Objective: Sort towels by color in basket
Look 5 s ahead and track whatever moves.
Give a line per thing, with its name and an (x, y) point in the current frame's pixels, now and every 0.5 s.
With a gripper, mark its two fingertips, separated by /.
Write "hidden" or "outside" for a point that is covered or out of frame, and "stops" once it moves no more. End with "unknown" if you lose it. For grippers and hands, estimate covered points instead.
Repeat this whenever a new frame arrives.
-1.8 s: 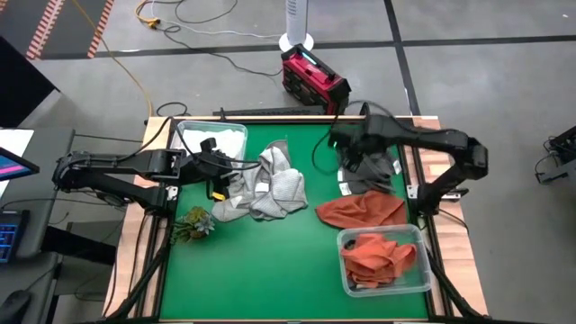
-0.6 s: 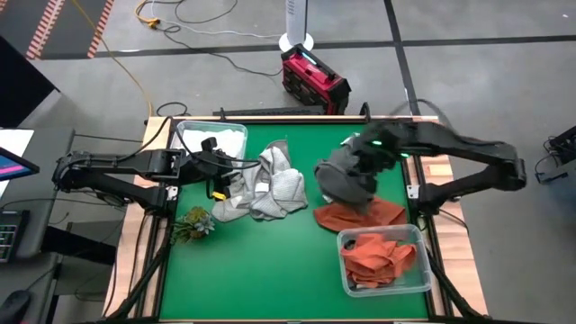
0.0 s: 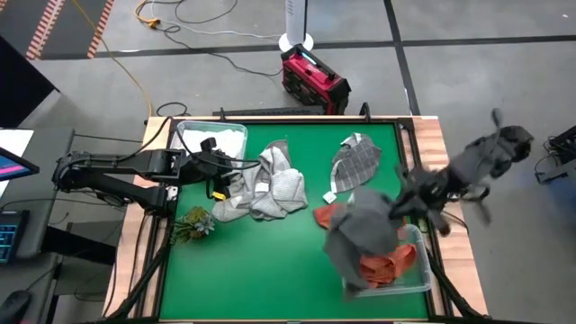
dark gray towel: (362, 236) (376, 256) (375, 261) (376, 260) (377, 260) (378, 259) (380, 262) (381, 264) stops
robot's right gripper: (386, 221)/(385, 220) (398, 250)/(399, 249) (374, 268)/(375, 267) (363, 273)/(367, 268) (368, 272)/(378, 263) (363, 267)/(364, 251) (364, 276)/(365, 264) (374, 268)/(375, 257) (388, 273)/(387, 266) (377, 234)/(378, 230) (356, 190)/(359, 185)

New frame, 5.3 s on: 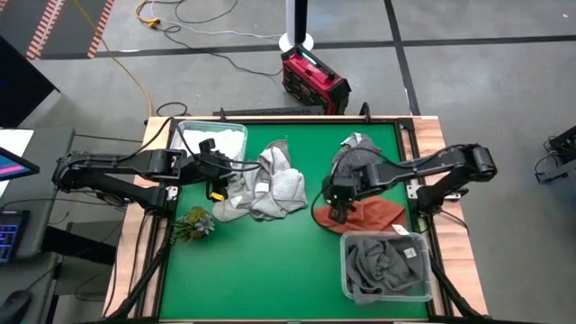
orange towel: (362, 215) (362, 215) (362, 215) (365, 215) (361, 218) (337, 235) (353, 252) (358, 259) (353, 264) stops
robot's right gripper: (332, 205)/(335, 195) (318, 222)/(320, 209) (315, 223)/(318, 209) (322, 222)/(322, 220) (329, 221)/(329, 221) (375, 237)/(375, 237) (401, 226)/(401, 225) (401, 211)/(401, 211) (392, 256)/(393, 256) (372, 283)/(372, 283) (383, 296)/(388, 283)

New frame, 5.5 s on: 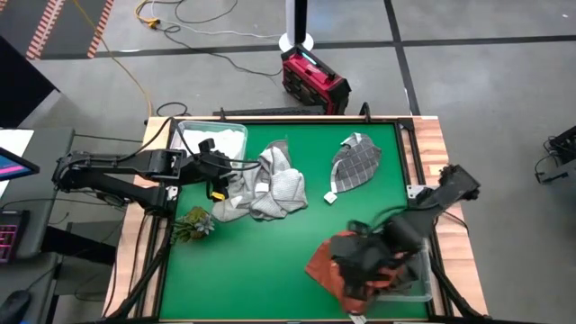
orange towel: (354, 269) (355, 269) (356, 268) (356, 268) (356, 268) (357, 268) (361, 269) (365, 270) (392, 267) (400, 264) (387, 265)
robot's left gripper: (233, 161)/(236, 174) (233, 162)/(236, 174) (233, 162)/(236, 174) (222, 165)/(225, 177) (211, 164)/(214, 176) (204, 159)/(208, 171) (207, 155)/(211, 167) stops
robot's right gripper: (341, 277)/(342, 260) (327, 269)/(325, 254) (311, 252)/(312, 239) (318, 255)/(318, 242) (325, 255)/(324, 242) (328, 260)/(328, 256) (330, 255)/(330, 255) (372, 268)/(372, 268) (427, 263)/(427, 263) (433, 267)/(433, 267) (371, 263)/(372, 262)

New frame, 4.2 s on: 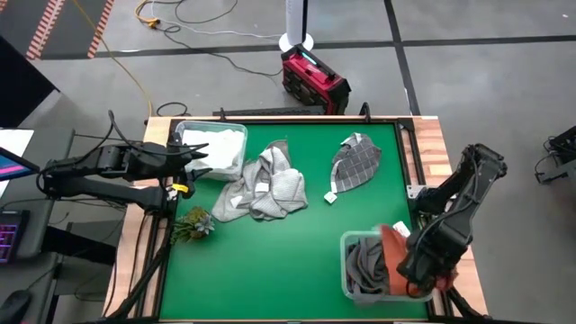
orange towel: (410, 265) (392, 264) (384, 266) (382, 266) (382, 267) (381, 268) stops
robot's right gripper: (450, 271)/(450, 271) (397, 272)/(397, 271) (370, 264)/(371, 262) (369, 260)/(370, 258) (370, 260)/(371, 259) (369, 261)/(369, 260) (366, 270)/(369, 261) (378, 249)/(385, 239) (370, 266)/(376, 257) (377, 261)/(384, 252) (376, 234)/(383, 225)

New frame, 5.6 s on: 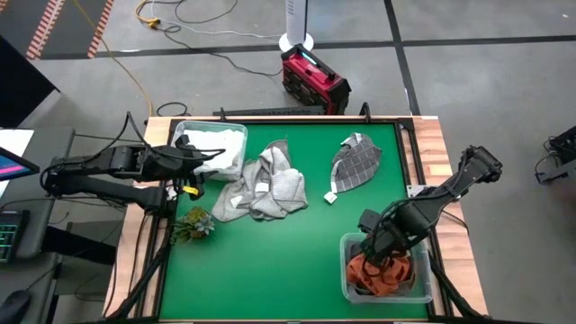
robot's right gripper: (380, 242)/(380, 242) (387, 283)/(387, 283) (383, 257)/(386, 253) (385, 264)/(391, 256) (389, 242)/(395, 235) (395, 239)/(399, 234) (400, 253)/(404, 249) (386, 267)/(390, 263) (396, 251)/(400, 248) (374, 268)/(377, 265) (369, 271)/(372, 267)

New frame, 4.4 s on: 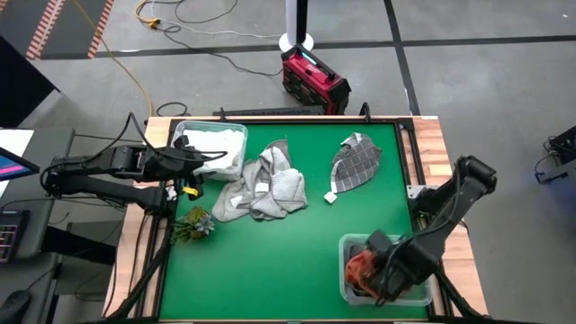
gray checkered towel: (356, 163) (356, 163) (356, 163) (356, 163) (356, 163) (353, 166) (344, 173) (336, 184) (332, 218) (344, 243) (368, 261)
robot's left gripper: (212, 160)/(216, 172) (212, 159)/(216, 171) (213, 159)/(216, 171) (247, 152)/(250, 165) (282, 170)/(283, 185) (258, 161)/(262, 175) (237, 162)/(240, 175) (236, 162)/(239, 175) (231, 160)/(234, 174) stops
robot's right gripper: (379, 263)/(383, 260) (366, 274)/(369, 271) (376, 239)/(379, 235) (354, 188)/(357, 184) (338, 171)/(346, 161) (356, 166)/(366, 156) (346, 174)/(353, 167) (344, 181)/(344, 180) (333, 202)/(333, 201) (367, 244)/(367, 242) (400, 271)/(399, 270)

